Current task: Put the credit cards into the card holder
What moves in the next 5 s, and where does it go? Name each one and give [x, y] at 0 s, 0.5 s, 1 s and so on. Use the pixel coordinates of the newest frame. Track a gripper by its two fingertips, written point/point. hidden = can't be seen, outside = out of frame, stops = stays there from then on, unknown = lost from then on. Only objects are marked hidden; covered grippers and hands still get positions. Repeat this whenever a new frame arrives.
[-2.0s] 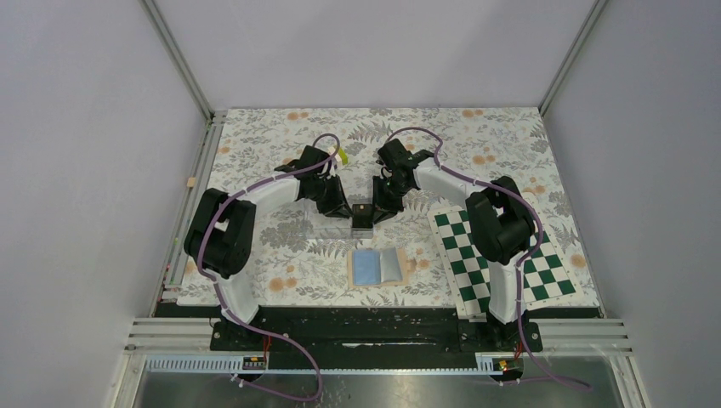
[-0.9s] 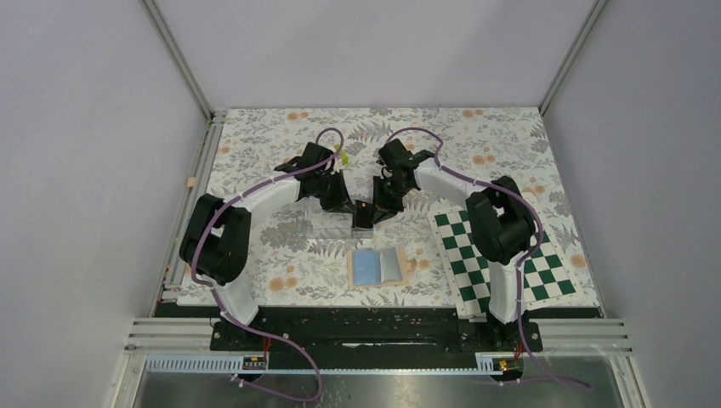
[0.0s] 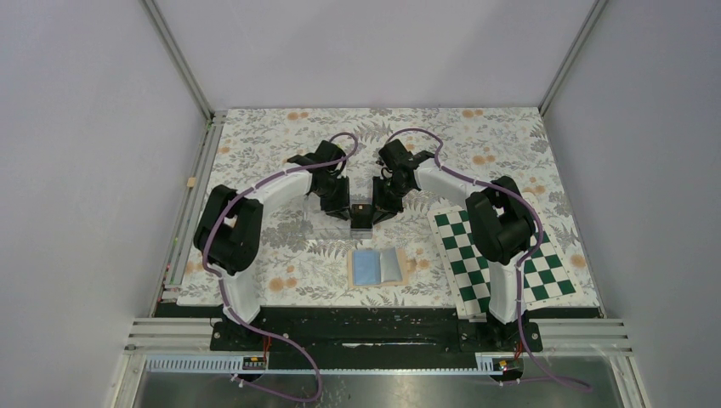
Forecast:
black credit card: [362, 215] [362, 215] [362, 215] [363, 215] [363, 214] [362, 209] [358, 193] [356, 204] [357, 228] [356, 232] [356, 234]
robot's left gripper: [348, 218]/[351, 218] [353, 217]/[353, 217] [353, 217]/[353, 217] [354, 214]/[355, 214] [360, 211]/[363, 211] [365, 215]/[366, 215] [362, 201]/[363, 201] [355, 216]/[355, 215] [353, 229]/[353, 229] stops
robot's right gripper: [370, 222]/[373, 223] [370, 222]/[373, 223] [370, 223]/[372, 223] [370, 223]/[372, 224] [371, 224]/[374, 224] [371, 224]/[374, 224] [373, 211]/[387, 213] [388, 216]/[404, 219] [375, 228]/[379, 232] [367, 228]/[370, 232] [361, 234]/[362, 236]

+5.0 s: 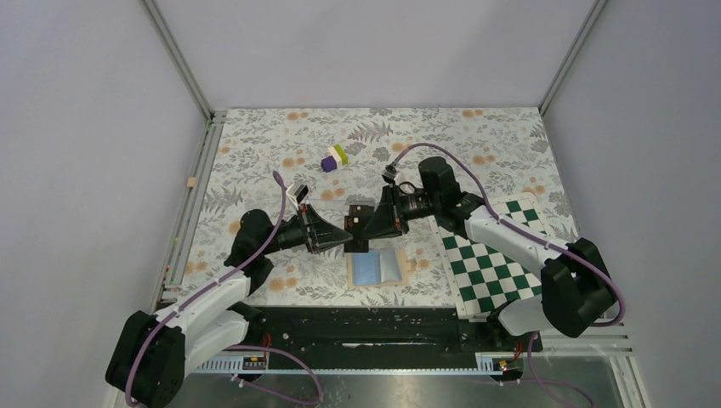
black credit card: [356, 234] [357, 237] [374, 250] [383, 254] [384, 255] [383, 259] [381, 259] [381, 260] stops
robot's left gripper: [352, 235]/[352, 235] [352, 242]/[352, 235] [339, 257]/[346, 249] [341, 270]/[345, 267] [349, 267]/[352, 264] [352, 267]/[353, 266] [353, 267]/[353, 267] [340, 272]/[346, 268] [348, 274]/[349, 273] stops
robot's right gripper: [361, 234]/[362, 236] [362, 237]/[362, 237] [384, 252]/[384, 252] [389, 252]/[389, 252] [389, 254]/[389, 254] [388, 260]/[388, 260] [386, 258]/[386, 258] [386, 260]/[386, 260] [386, 259]/[386, 259] [386, 263]/[386, 263] [388, 269]/[388, 269]

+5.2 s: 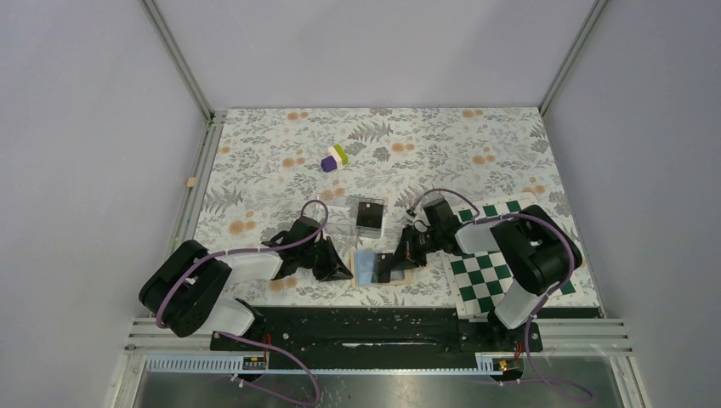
robot's right gripper: [386, 268]/[386, 268] [382, 269]/[386, 270] [381, 265]/[395, 267] [378, 267]/[392, 268] [384, 259]/[402, 261] [385, 250]/[398, 252] [386, 250]/[396, 253] [385, 251]/[389, 254] [389, 254]/[392, 256] [384, 252]/[390, 258] [386, 257]/[386, 257]

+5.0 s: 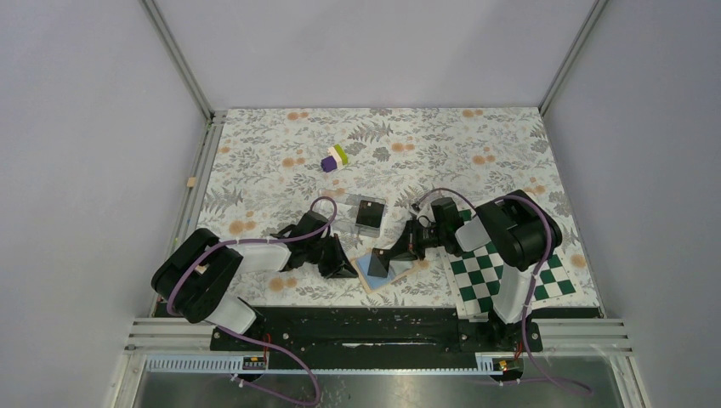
robot's left gripper: [357, 274]/[357, 274] [358, 272]/[359, 272] [358, 269]/[358, 268] [358, 268]/[359, 268] [359, 268]/[359, 268] [360, 269]/[360, 269] [364, 270]/[365, 270] [356, 271]/[363, 269] [364, 264]/[369, 261] [366, 271]/[370, 269] [364, 272]/[367, 271]
robot's right gripper: [386, 257]/[386, 257] [392, 255]/[392, 255] [395, 259]/[395, 259] [391, 261]/[391, 261] [387, 262]/[392, 263] [387, 262]/[399, 264] [375, 266]/[388, 270] [373, 268]/[389, 272] [378, 268]/[393, 271] [385, 274]/[387, 275] [382, 275]/[383, 275]

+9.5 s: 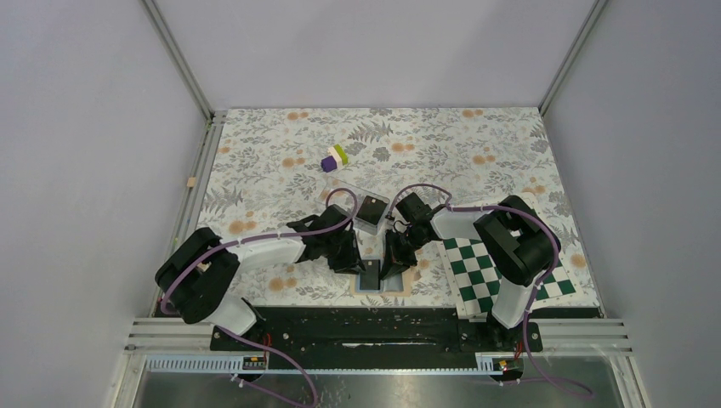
black credit card: [370, 274] [370, 274] [372, 274] [376, 274] [383, 276] [390, 277] hidden hidden hidden hidden hidden
robot's left gripper: [359, 272]/[364, 270] [357, 271]/[364, 270] [365, 271]/[369, 270] [370, 269]/[374, 267] [380, 267]/[384, 265] [386, 268]/[392, 266] [404, 267]/[410, 265] [383, 230]/[390, 228] [350, 205]/[358, 203] [357, 211]/[360, 210] [364, 213]/[364, 213]
robot's right gripper: [381, 278]/[381, 278] [381, 278]/[381, 278] [382, 278]/[382, 278] [382, 279]/[383, 279] [382, 280]/[384, 281] [391, 271]/[400, 271] [403, 255]/[416, 257] [395, 243]/[412, 246] [377, 220]/[394, 224] stops

